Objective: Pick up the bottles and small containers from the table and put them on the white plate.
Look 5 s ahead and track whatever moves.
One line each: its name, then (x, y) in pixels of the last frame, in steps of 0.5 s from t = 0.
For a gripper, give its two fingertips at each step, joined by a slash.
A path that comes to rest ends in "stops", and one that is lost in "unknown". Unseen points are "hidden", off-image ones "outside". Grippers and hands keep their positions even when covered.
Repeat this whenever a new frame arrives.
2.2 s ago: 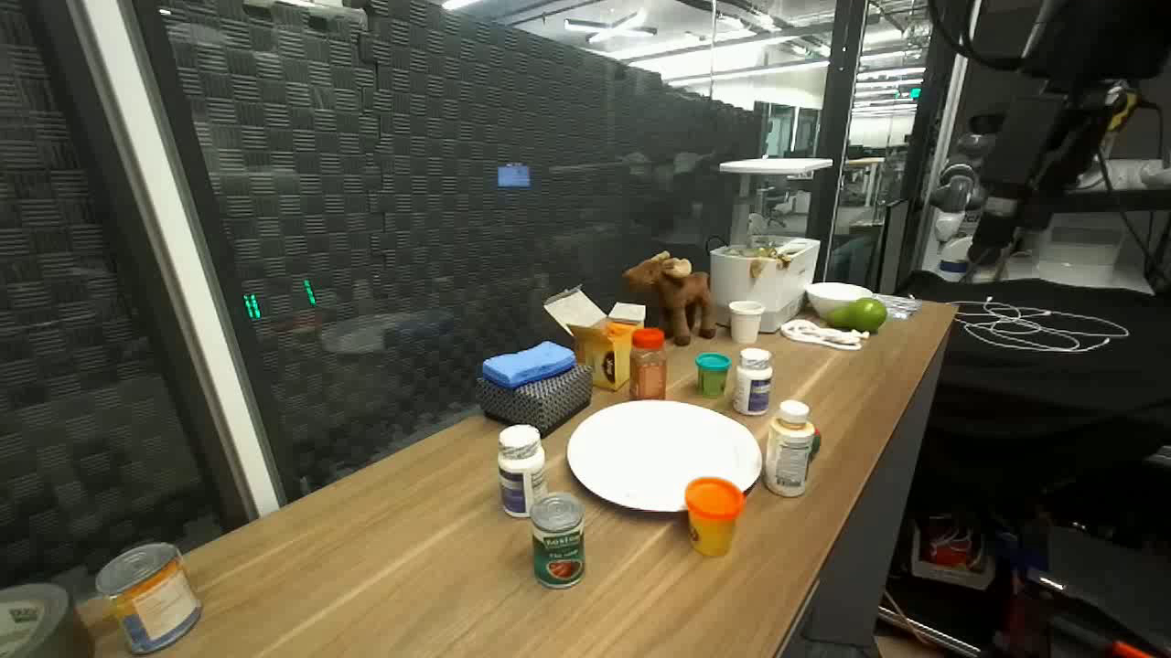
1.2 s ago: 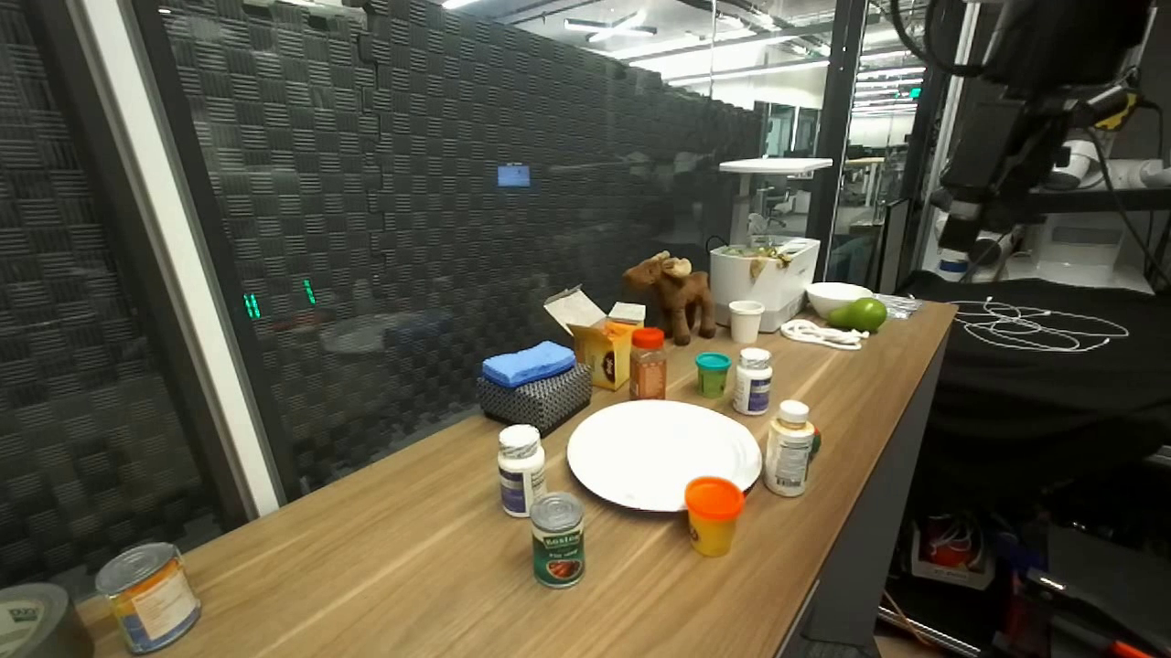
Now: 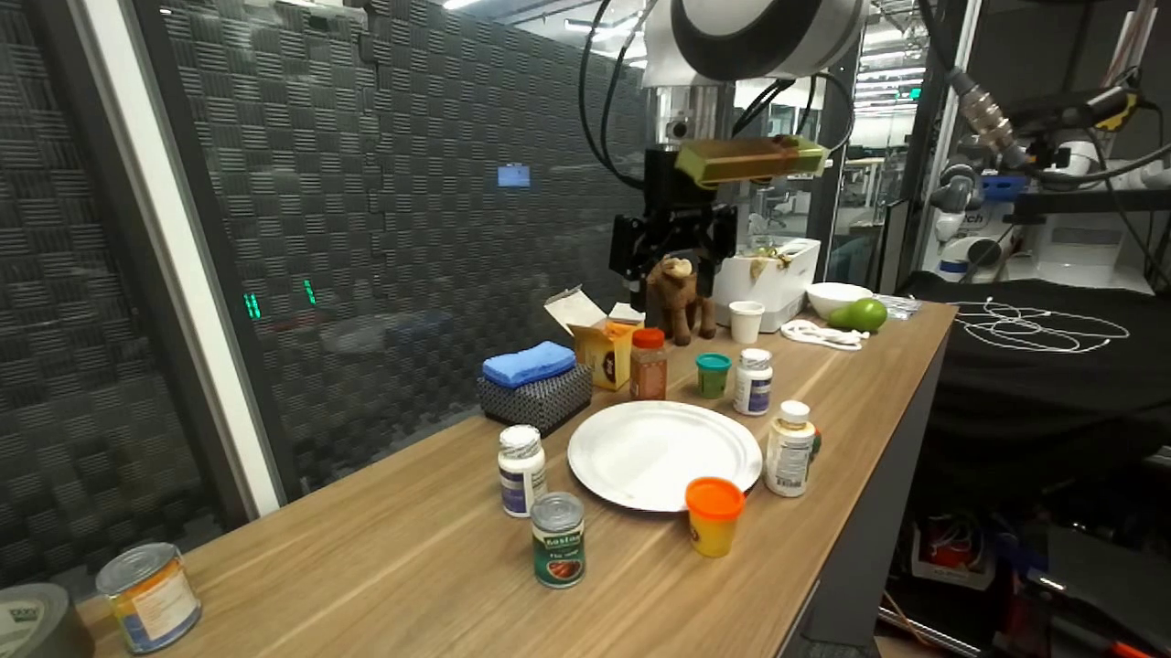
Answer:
spice jar with red lid: (648, 366) (648, 366) (648, 366) (648, 366) (650, 366) (653, 364) (661, 341) (672, 307) (668, 336) (655, 369) (642, 397)
gripper: (702, 296)/(641, 310) (691, 305)/(632, 321) (686, 315)/(629, 332) (685, 327)/(628, 341) (677, 331)/(628, 342) (669, 338)/(639, 344) (679, 311)/(649, 316) (693, 267)/(663, 275) (678, 292)/(648, 307) (666, 330)/(637, 346) (656, 355)/(625, 369)

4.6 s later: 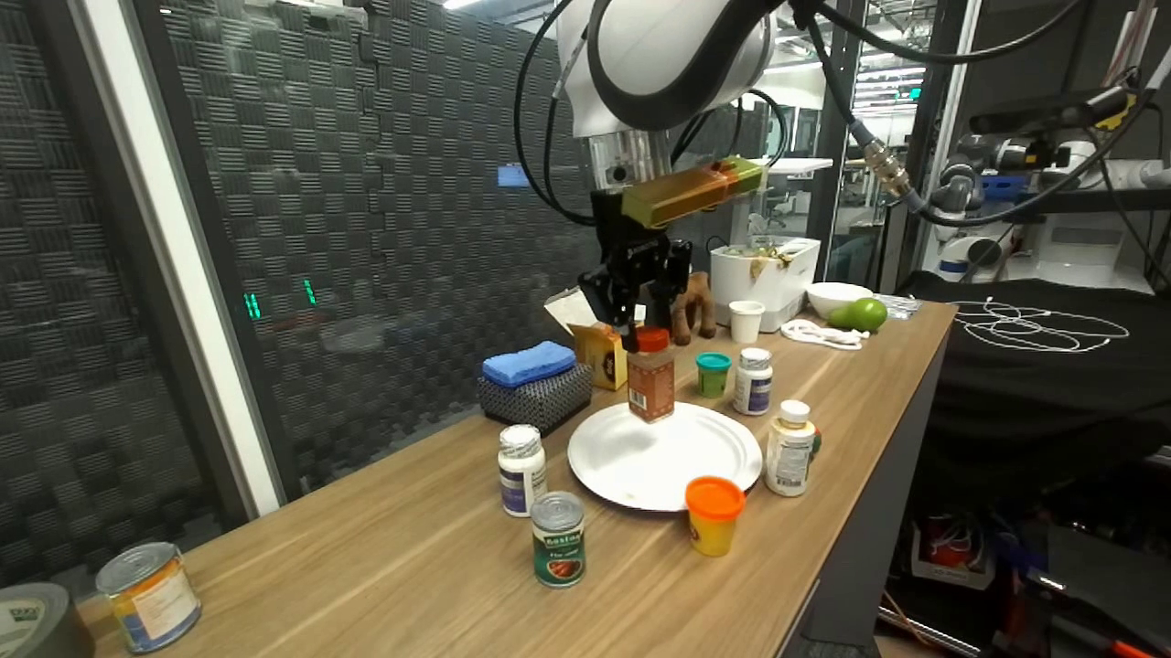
spice jar with red lid: (651, 375) (640, 401) (633, 413) stops
gripper: (663, 334)/(634, 349) (654, 360)/(623, 374) (648, 370)/(616, 384) (667, 312)/(608, 332) (709, 298)/(666, 322) (716, 318)/(685, 345) (722, 336)/(695, 363) (723, 355)/(698, 383) (722, 349)/(697, 376) (737, 354)/(715, 381) (736, 362)/(723, 378)

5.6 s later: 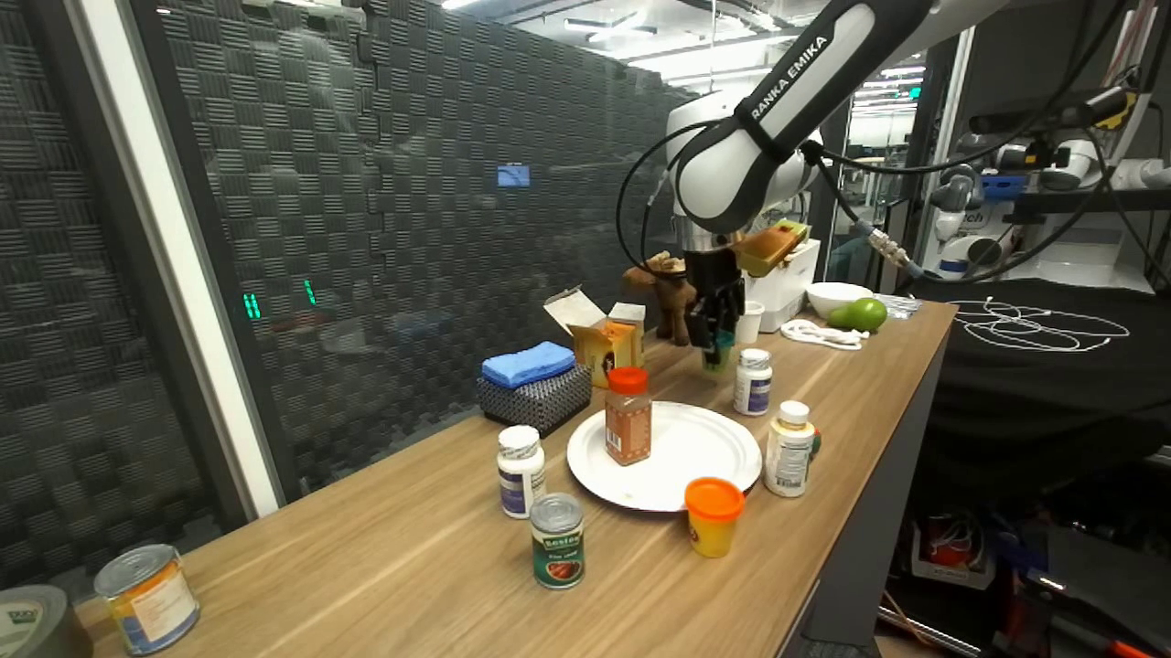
small green tub with teal lid: (717, 353) (706, 316) (681, 338) (674, 366) (668, 393) (662, 419) stops
gripper: (729, 349)/(716, 364) (718, 310)/(705, 324) (692, 336)/(686, 353) (675, 378)/(675, 399) (666, 387)/(669, 409) (666, 407)/(673, 431) (664, 398)/(676, 433) (690, 342)/(701, 382) (758, 299)/(753, 326) (777, 323)/(744, 348) (778, 334)/(732, 356)

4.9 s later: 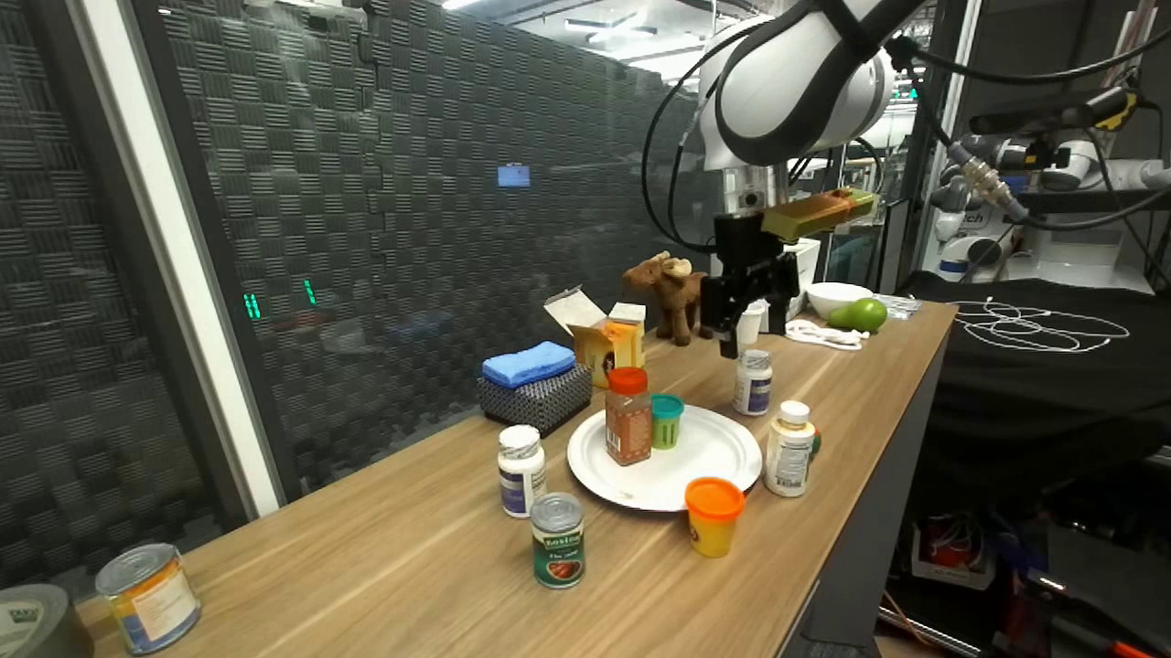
white pill bottle with blue label: (752, 382) (752, 382) (752, 382) (750, 383) (746, 375) (731, 349) (706, 344) (696, 363) (701, 363) (710, 373) (714, 391)
gripper: (777, 335)/(733, 357) (784, 335)/(734, 353) (782, 355)/(729, 370) (780, 364)/(732, 377) (767, 370)/(738, 377) (760, 328)/(732, 338) (723, 326)/(700, 340) (715, 349)/(698, 367) (719, 347)/(704, 366) (728, 353)/(717, 373) (729, 370)/(722, 390)

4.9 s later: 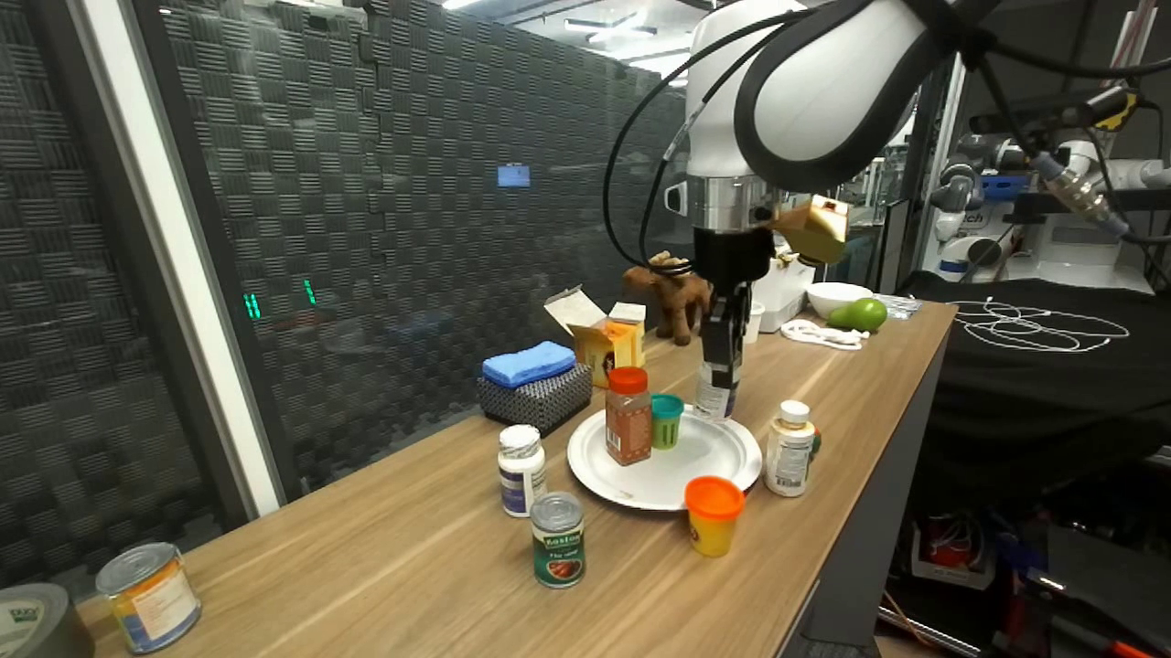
white pill bottle with blue label: (717, 386) (707, 406) (697, 409) stops
white bottle with cream label: (789, 450) (789, 450) (789, 450) (789, 450) (789, 450) (789, 450) (789, 450) (789, 450) (789, 450) (782, 440) (768, 419)
gripper: (731, 365)/(723, 385) (723, 381)/(716, 401) (704, 391)/(696, 411) (712, 370)/(697, 402) (782, 345)/(757, 375) (830, 357)/(797, 385) (819, 372)/(784, 403) (818, 378)/(782, 410) (818, 401)/(787, 431) (805, 417)/(793, 429) (807, 391)/(796, 403)

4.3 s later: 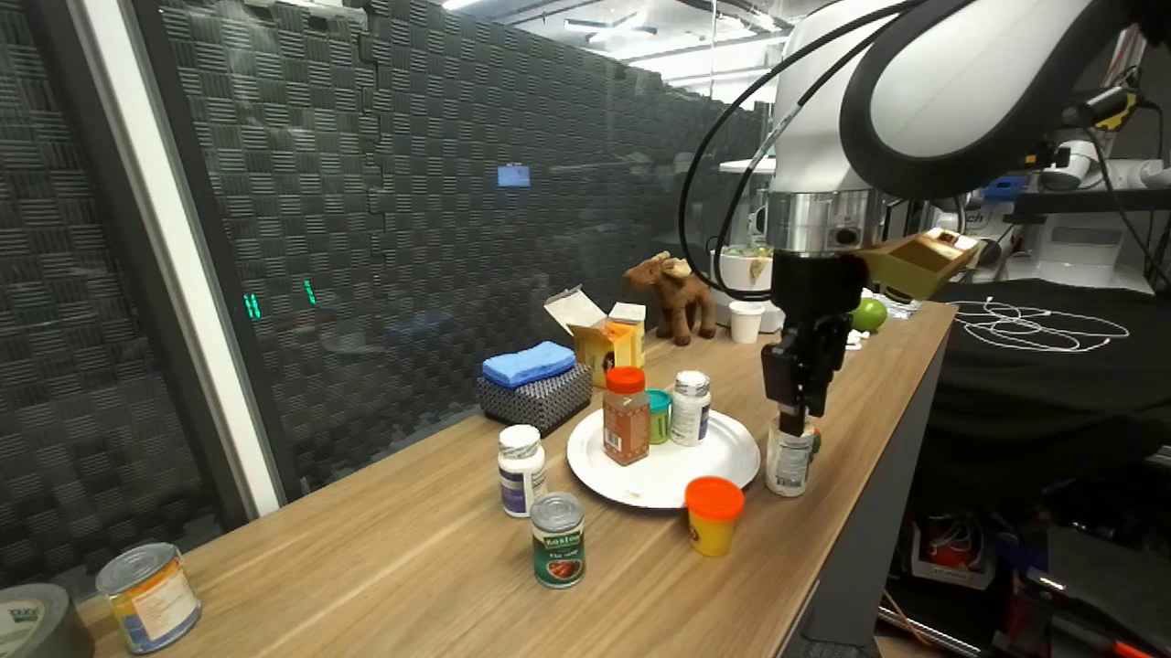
white bottle with cream label: (789, 450) (774, 429) (760, 409) (744, 390) (704, 402) (665, 414) (637, 430) (625, 440) stops
gripper: (812, 413)/(791, 432) (804, 412)/(792, 424) (806, 363)/(795, 376) (762, 352)/(750, 364) (712, 359)/(699, 369) (683, 381)/(668, 391) (653, 393)/(636, 402) (640, 410)/(624, 421) (638, 408)/(622, 419) (636, 408)/(621, 420) (645, 386)/(614, 412)

